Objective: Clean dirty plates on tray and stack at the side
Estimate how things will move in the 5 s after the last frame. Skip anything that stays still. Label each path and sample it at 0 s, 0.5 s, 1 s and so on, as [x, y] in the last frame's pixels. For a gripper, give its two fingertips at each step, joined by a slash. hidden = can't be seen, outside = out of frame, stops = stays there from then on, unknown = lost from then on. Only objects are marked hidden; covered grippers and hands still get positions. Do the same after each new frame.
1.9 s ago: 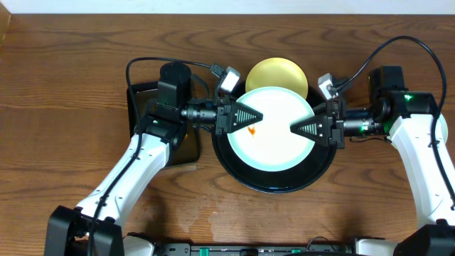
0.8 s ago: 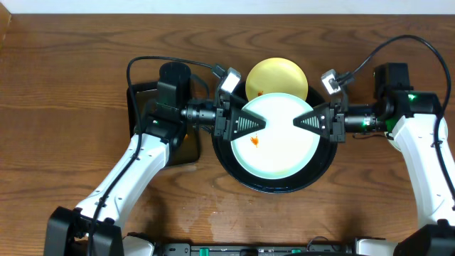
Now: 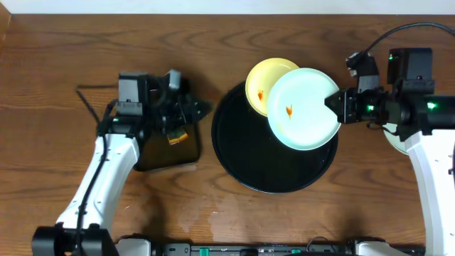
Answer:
pale green plate: [304, 109] [301, 113] [301, 113] [301, 113] [301, 114] [301, 114] [297, 116] [292, 118] [294, 117] [296, 117] [302, 113]
orange and green sponge: [176, 127] [176, 127] [173, 133] [174, 130] [174, 126] [176, 128] [201, 107] [277, 110] [305, 111] [287, 123] [303, 110]
robot's left gripper: [195, 115]/[209, 108] [153, 129]/[171, 121] [163, 131]/[172, 128] [167, 132]/[182, 128] [171, 134]/[172, 133] [172, 132]/[174, 132] [201, 108]/[202, 108] [278, 112]/[280, 112] [310, 113]/[311, 113] [287, 125]/[288, 125] [292, 114]/[293, 114]
robot's right gripper: [328, 101]/[330, 101] [322, 104]/[324, 103] [323, 104]/[325, 104] [323, 104]/[325, 104] [323, 105]/[325, 105] [323, 105]/[325, 105] [318, 107]/[320, 106] [311, 108]/[313, 108] [313, 108]/[315, 107] [313, 107]/[316, 107] [318, 104]/[321, 104]

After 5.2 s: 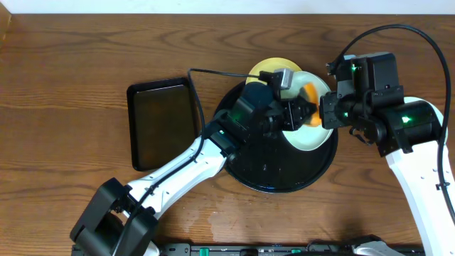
pale green plate: [304, 111] [303, 117] [301, 119] [303, 117] [301, 116] [297, 116] [299, 122] [304, 129] [303, 133] [299, 136] [299, 133]
orange and green sponge: [309, 105] [305, 104] [285, 109] [298, 118] [294, 130] [270, 129] [231, 125] [185, 124] [176, 125] stops
robot's left gripper: [315, 107]/[316, 107] [315, 107]/[317, 107] [276, 115]/[278, 115] [297, 122]/[299, 122] [295, 141]/[297, 141] [270, 131]/[271, 131] [224, 113]/[226, 113] [172, 120]/[173, 119] [154, 122]/[179, 116] [145, 120]/[174, 113] [145, 121]/[174, 114]
robot's right gripper: [322, 103]/[325, 103] [321, 108]/[324, 107] [316, 110]/[319, 109] [317, 105]/[320, 104] [316, 103]/[320, 103] [314, 105]/[317, 105] [315, 109]/[318, 108] [323, 116]/[326, 116] [324, 121]/[327, 120] [300, 123]/[303, 121] [301, 118]/[304, 117]

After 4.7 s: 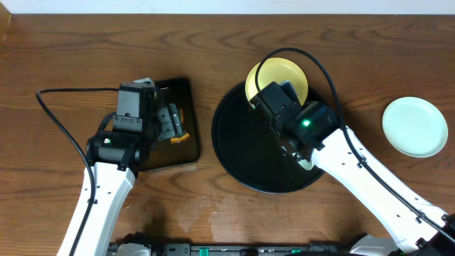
pale green plate: [299, 136] [299, 132] [340, 111] [413, 126] stops
robot's left gripper: [145, 121]/[174, 114] [145, 121]/[174, 114] [145, 121]/[175, 114] [145, 120]/[175, 113] [145, 119]/[175, 113] [146, 123]/[176, 116] [150, 124]/[180, 118] [176, 115]/[203, 111] [197, 119]/[221, 117] stops
robot's right gripper: [302, 121]/[305, 119] [302, 117]/[305, 116] [363, 106]/[366, 107] outside [443, 114]/[453, 134] [349, 85]/[364, 89] [311, 95]/[321, 95] [305, 85]/[312, 84] [306, 72]/[317, 68] [299, 77]/[306, 75] [297, 78]/[299, 77]

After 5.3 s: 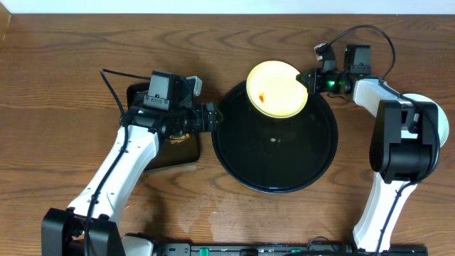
yellow plate: [277, 90] [280, 90] [283, 89] [274, 105] [261, 126] [251, 142] [251, 142] [253, 140] [251, 142] [249, 143] [254, 136]
robot's left gripper: [197, 119]/[222, 117] [213, 121]/[235, 120] [232, 104]/[250, 108] [239, 105]/[255, 108] [237, 109]/[253, 111] [210, 125]/[234, 125] [207, 126]/[232, 126] [208, 122]/[233, 122] [208, 124]/[232, 125] stops
robot's right gripper: [298, 77]/[298, 77] [306, 78]/[306, 78] [312, 74]/[312, 74] [313, 74]/[313, 74] [319, 88]/[321, 88] [284, 133]/[295, 134] [281, 137]/[281, 137] [295, 116]/[295, 116] [279, 127]/[289, 126] [272, 135]/[272, 135] [285, 123]/[285, 123]

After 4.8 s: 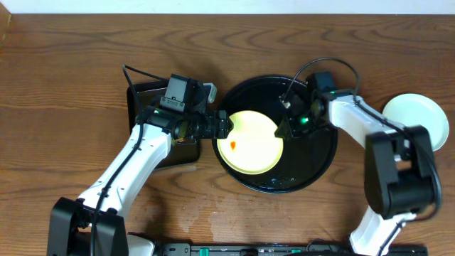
yellow plate: [250, 142] [260, 127] [259, 129] [262, 128] [267, 130] [271, 134] [272, 137] [273, 136] [286, 126] [282, 127] [280, 132]
robot's left gripper: [207, 126]/[232, 126] [221, 117]/[243, 119] [231, 115]/[246, 116] [239, 115]/[240, 116] [245, 112]/[247, 112] [249, 116]/[251, 117] [252, 116]/[253, 117] [251, 115]/[252, 115] [220, 112]/[235, 113] [161, 125]/[180, 119] [175, 130]/[177, 129]
robot's right gripper: [276, 134]/[276, 134] [288, 118]/[288, 118] [288, 119]/[288, 119] [291, 116]/[291, 116] [285, 119]/[296, 116] [293, 117]/[297, 115] [290, 123]/[292, 122] [291, 124]/[292, 124] [310, 111]/[311, 111] [304, 114]/[305, 114] [299, 119]/[300, 119]

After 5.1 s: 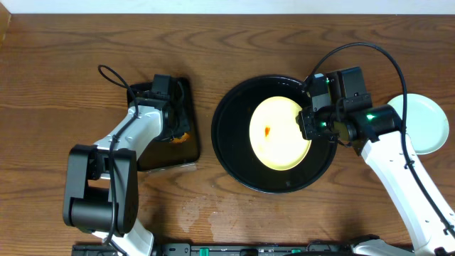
yellow plate: [280, 133] [281, 133] [284, 131] [285, 129] [285, 127] [287, 123] [294, 120] [299, 120] [292, 115] [291, 125] [292, 125]
orange and green sponge: [177, 128] [173, 124] [192, 118] [262, 114] [281, 119] [273, 123] [286, 119] [304, 137] hidden hidden [237, 102]
robot's left gripper: [175, 131]/[177, 130] [169, 122]/[170, 122] [185, 129]/[187, 129] [268, 117]/[269, 117] [288, 126]/[289, 125] [264, 129]/[265, 129] [277, 120]/[278, 120] [308, 146]/[309, 146] [266, 127]/[268, 128] [235, 112]/[236, 112] [237, 108]/[238, 107]
robot's right gripper: [299, 119]/[301, 119] [300, 119]/[301, 119] [302, 118]/[304, 118] [305, 117]/[307, 117] [299, 116]/[300, 115] [306, 111]/[308, 111] [313, 110]/[316, 109] [317, 108]/[319, 107] [311, 107]/[314, 107] [313, 116]/[316, 116] [315, 116]/[317, 116]

